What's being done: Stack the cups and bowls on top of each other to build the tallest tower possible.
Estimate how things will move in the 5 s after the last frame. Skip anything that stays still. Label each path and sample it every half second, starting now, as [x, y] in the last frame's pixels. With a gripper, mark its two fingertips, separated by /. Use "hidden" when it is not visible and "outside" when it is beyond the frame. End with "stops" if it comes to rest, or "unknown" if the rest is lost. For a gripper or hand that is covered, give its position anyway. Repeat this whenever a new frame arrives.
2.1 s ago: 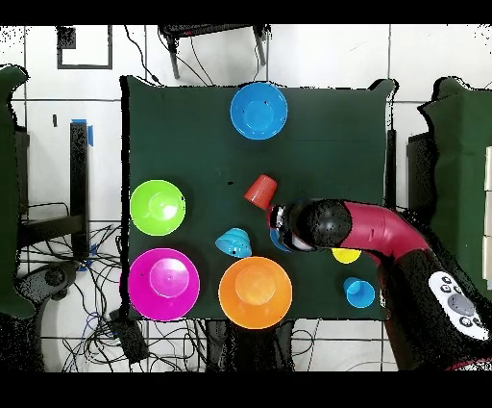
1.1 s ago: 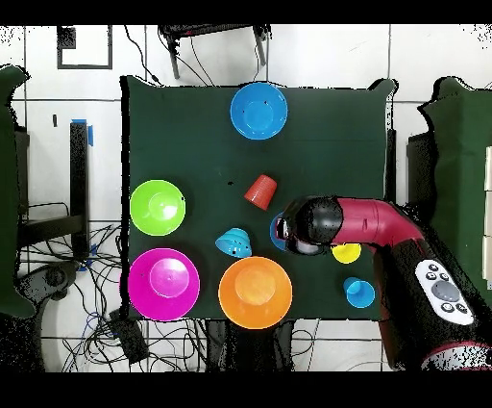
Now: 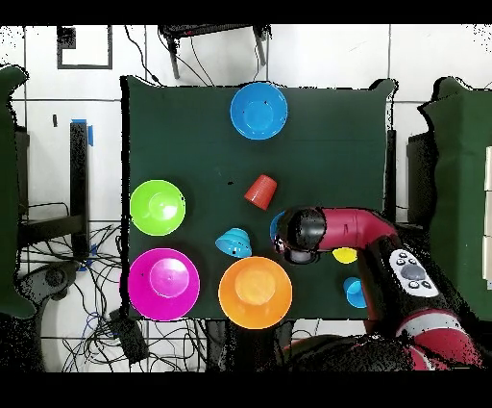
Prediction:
small blue bowl: [290, 230] [287, 231] [281, 235] [284, 238] [277, 233] [271, 229] stops
red plastic cup: [261, 192] [261, 192] [261, 192] [261, 192] [259, 188] [254, 175] [252, 163] [251, 160] [251, 163] [252, 170] [255, 181]
gripper: [289, 247]/[303, 247] [277, 246]/[291, 246] [273, 250]/[287, 249] [278, 255]/[292, 255] [286, 252]/[300, 253] [297, 246]/[311, 248] [299, 244]/[313, 247] [297, 245]/[311, 247] [289, 246]/[303, 248] [283, 250]/[297, 251] [280, 253]/[293, 255]

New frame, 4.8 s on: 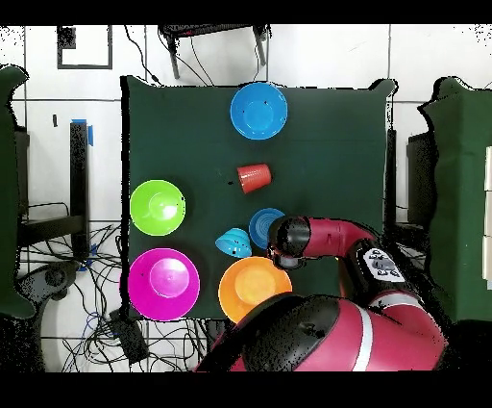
red plastic cup: [254, 178] [258, 188] [260, 194] [258, 190] [257, 185] stops
gripper: [279, 253]/[293, 254] [284, 253]/[298, 255] [289, 252]/[302, 254] [292, 248]/[306, 250] [294, 244]/[308, 246] [297, 241]/[311, 243] [295, 240]/[310, 242] [297, 235]/[311, 237] [294, 235]/[308, 236] [287, 233]/[301, 234] [286, 239]/[300, 239]

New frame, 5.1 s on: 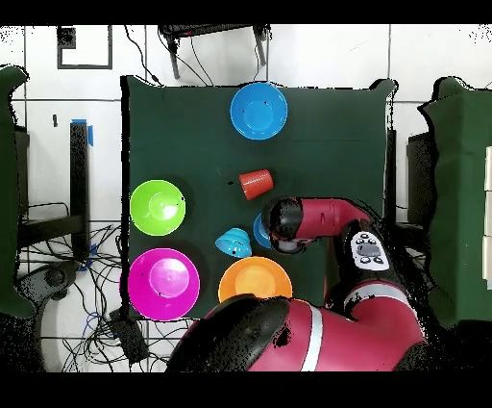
small blue bowl: [273, 229] [280, 236] [281, 238] [282, 242] [282, 242] [283, 242] [288, 242] [296, 242] [303, 233] [304, 225] [302, 222]
gripper: [286, 240]/[300, 240] [286, 241]/[299, 241] [288, 240]/[302, 240] [295, 238]/[299, 238] [295, 238]/[299, 238] [295, 238]/[300, 239] [301, 240]/[305, 241] [316, 243]/[316, 243] [322, 238]/[322, 238] [322, 230]/[322, 230] [321, 228]/[321, 228]

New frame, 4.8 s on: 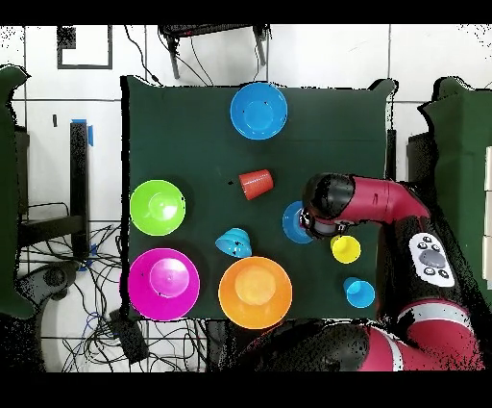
small blue bowl: [303, 222] [301, 222] [295, 216] [293, 204] [295, 199] [299, 193] [298, 194] [289, 201] [279, 205] stops
gripper: [321, 229]/[321, 229] [320, 228]/[320, 228] [315, 222]/[315, 222] [313, 208]/[313, 208] [316, 205]/[316, 205] [319, 199]/[319, 199] [317, 200]/[317, 200] [310, 205]/[310, 205] [299, 207]/[299, 207] stops

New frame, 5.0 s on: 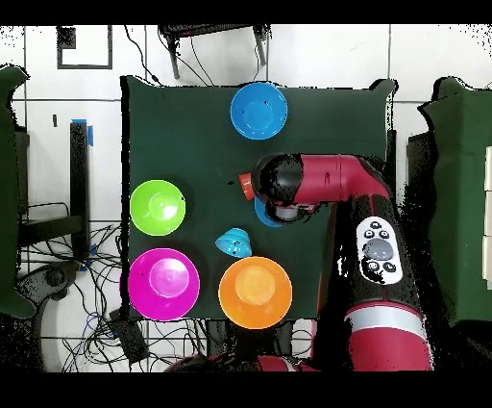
small blue bowl: [276, 206] [274, 208] [273, 209] [267, 212] [255, 203] [253, 198] [252, 195] [252, 189] [255, 182] [251, 181] [247, 181]
red plastic cup: [256, 184] [256, 184] [256, 184] [256, 183] [256, 166] [258, 154] [258, 153] [258, 154] [259, 150] stops
gripper: [296, 208]/[296, 208] [293, 210]/[293, 210] [291, 211]/[291, 211] [285, 214]/[285, 214] [276, 203]/[276, 203] [274, 193]/[274, 193] [272, 191]/[272, 191] [272, 185]/[272, 185] [273, 175]/[273, 175] [271, 174]/[271, 174] [267, 175]/[267, 175]

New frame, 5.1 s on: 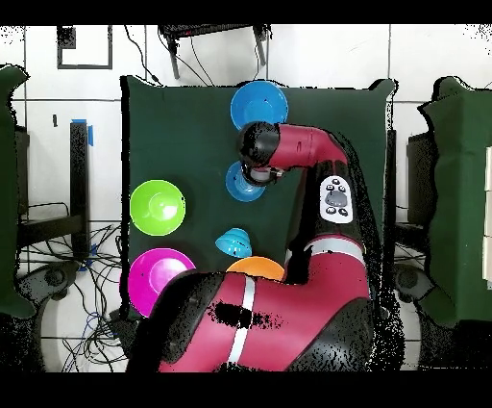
small blue bowl: [246, 181] [243, 176] [242, 172] [243, 169] [243, 164] [244, 159] [237, 159] [229, 173] [223, 185] stops
gripper: [266, 175]/[266, 175] [263, 173]/[263, 173] [262, 177]/[262, 177] [264, 176]/[264, 176] [266, 168]/[266, 168] [267, 162]/[267, 162] [261, 163]/[261, 163] [253, 177]/[253, 177] [247, 190]/[247, 190] [247, 190]/[247, 190] [249, 184]/[249, 184]

